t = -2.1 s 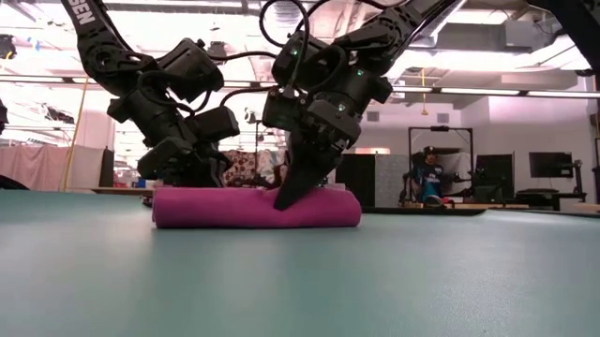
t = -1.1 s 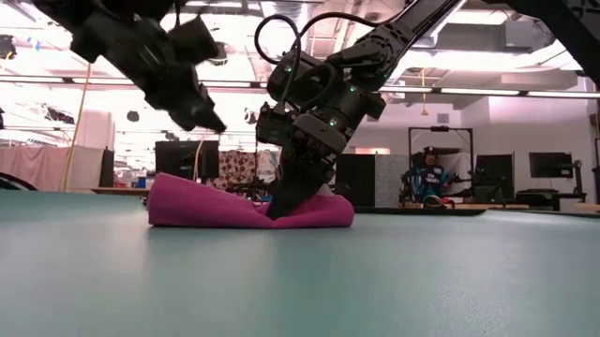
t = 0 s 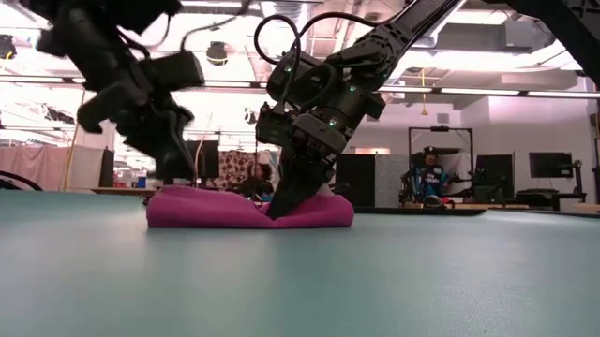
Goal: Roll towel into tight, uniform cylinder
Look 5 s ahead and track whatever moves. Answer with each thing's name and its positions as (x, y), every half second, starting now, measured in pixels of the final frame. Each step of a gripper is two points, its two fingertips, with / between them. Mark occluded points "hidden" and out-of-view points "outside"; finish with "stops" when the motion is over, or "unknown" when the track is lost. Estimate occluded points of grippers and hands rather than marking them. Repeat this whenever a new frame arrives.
robot's left gripper: (198, 177)/(198, 177) (185, 197)/(185, 197) (168, 198)/(168, 198) (158, 206)/(158, 206) (97, 186)/(97, 186) (181, 163)/(181, 163) (187, 188)/(187, 188) (194, 153)/(194, 153) (187, 189)/(187, 189) (154, 213)/(154, 213) (160, 170)/(160, 170)

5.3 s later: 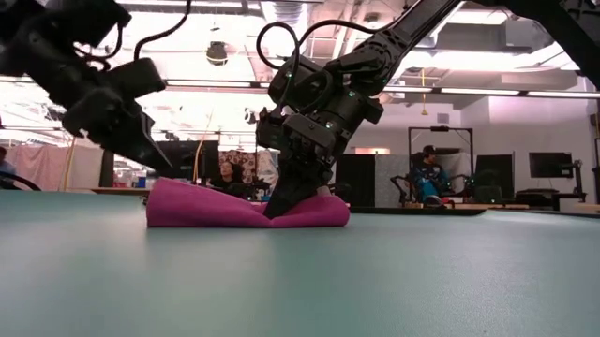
robot's left gripper: (172, 164)/(172, 164) (178, 203)/(178, 203) (169, 214)/(169, 214) (160, 226)/(160, 226) (152, 234)/(152, 234) (151, 234)/(151, 234) (151, 234)/(151, 234) (152, 233)/(152, 233) (161, 225)/(161, 225) (165, 222)/(165, 222) (172, 217)/(172, 217)
robot's right gripper: (268, 233)/(268, 234) (267, 233)/(267, 233) (267, 233)/(267, 233) (264, 228)/(265, 229) (261, 197)/(262, 199) (257, 188)/(258, 189) (254, 139)/(252, 143) (221, 151)/(217, 146) (204, 143)/(198, 136) (194, 177)/(187, 167) (184, 212)/(176, 201)

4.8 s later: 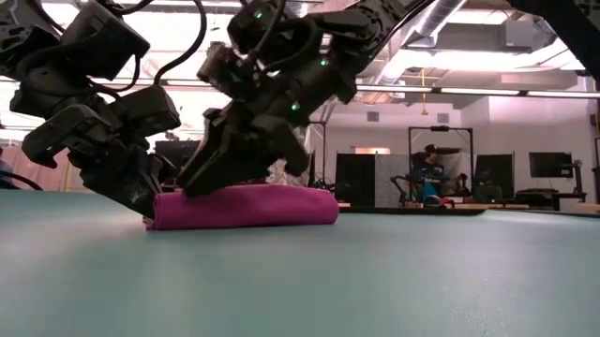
pink towel: (244, 207) (244, 207) (241, 208) (251, 207) (259, 206) (259, 207) (258, 207) (260, 206) (258, 204) (254, 205) (248, 206)
robot's left gripper: (170, 219)/(170, 219) (171, 217)/(171, 217) (163, 213)/(163, 213) (156, 214)/(156, 214) (161, 195)/(161, 195) (183, 178)/(183, 178) (190, 214)/(190, 214) (186, 239)/(186, 239) (177, 248)/(177, 248) (168, 249)/(168, 249) (154, 217)/(154, 217)
robot's right gripper: (184, 186)/(177, 176) (182, 199)/(178, 193) (188, 195)/(187, 195) (192, 196)/(191, 196) (201, 200)/(201, 200) (198, 199)/(198, 199) (198, 200)/(198, 199) (203, 196)/(203, 196) (197, 173)/(197, 173) (200, 189)/(199, 189) (188, 210)/(188, 210)

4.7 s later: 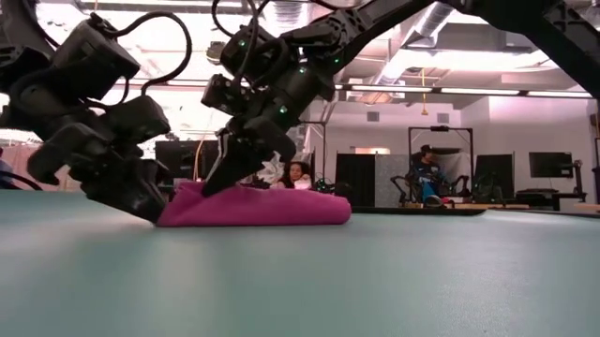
pink towel: (252, 206) (245, 207) (231, 203) (238, 204) (238, 205) (240, 208) (231, 208) (231, 208) (230, 209) (230, 209) (235, 209)
robot's left gripper: (154, 241)/(154, 241) (154, 220)/(154, 220) (160, 219)/(160, 219) (160, 218)/(160, 218) (159, 218)/(159, 218) (158, 218)/(158, 218) (156, 172)/(156, 172) (171, 175)/(171, 175) (167, 184)/(167, 184) (160, 193)/(160, 193) (149, 209)/(149, 209)
robot's right gripper: (199, 187)/(199, 187) (184, 210)/(184, 210) (161, 179)/(161, 179) (172, 180)/(172, 180) (174, 184)/(174, 184) (170, 208)/(170, 208) (169, 225)/(169, 225) (169, 228)/(169, 227) (169, 229)/(169, 227) (164, 218)/(164, 216) (165, 208)/(165, 206)

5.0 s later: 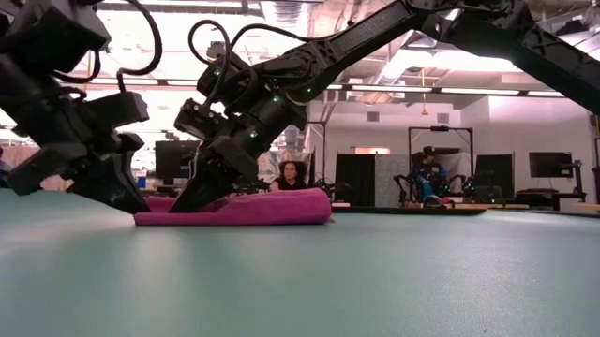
pink towel: (235, 209) (237, 209) (236, 209) (234, 210) (234, 210) (232, 209) (217, 209) (216, 211) (220, 210) (224, 210) (227, 210)
robot's left gripper: (149, 209)/(149, 209) (152, 208)/(152, 208) (148, 212)/(148, 212) (145, 214)/(145, 214) (144, 215)/(144, 215) (150, 203)/(150, 203) (151, 153)/(151, 153) (165, 194)/(165, 194) (155, 207)/(155, 207) (165, 203)/(165, 203) (174, 204)/(174, 204)
robot's right gripper: (165, 208)/(165, 206) (179, 167)/(178, 167) (247, 174)/(246, 174) (271, 214)/(271, 214) (277, 194)/(277, 194) (289, 232)/(289, 232) (275, 228)/(275, 228) (272, 227)/(272, 227) (286, 149)/(286, 149) (339, 92)/(339, 93) (283, 158)/(283, 157)

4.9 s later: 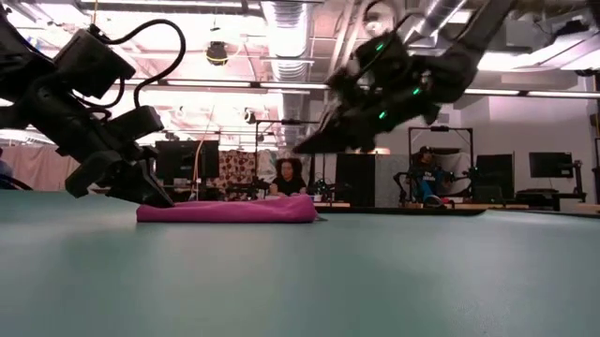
pink towel: (227, 210) (227, 210) (229, 211) (231, 211) (232, 213) (232, 212) (232, 212) (231, 212) (231, 212) (236, 212) (240, 212)
robot's left gripper: (174, 203)/(174, 203) (176, 204)/(176, 204) (177, 202)/(177, 202) (176, 203)/(176, 203) (176, 203)/(176, 203) (173, 206)/(173, 206) (172, 207)/(172, 207) (172, 208)/(172, 208) (172, 209)/(172, 209) (169, 211)/(169, 211) (190, 183)/(190, 183)
robot's right gripper: (291, 144)/(291, 143) (289, 199)/(289, 199) (297, 214)/(297, 214) (303, 156)/(303, 156) (293, 208)/(293, 208) (290, 185)/(290, 185) (300, 189)/(289, 177) (299, 205)/(289, 193) (300, 235)/(294, 224) (306, 242)/(307, 236) (307, 245)/(307, 245)

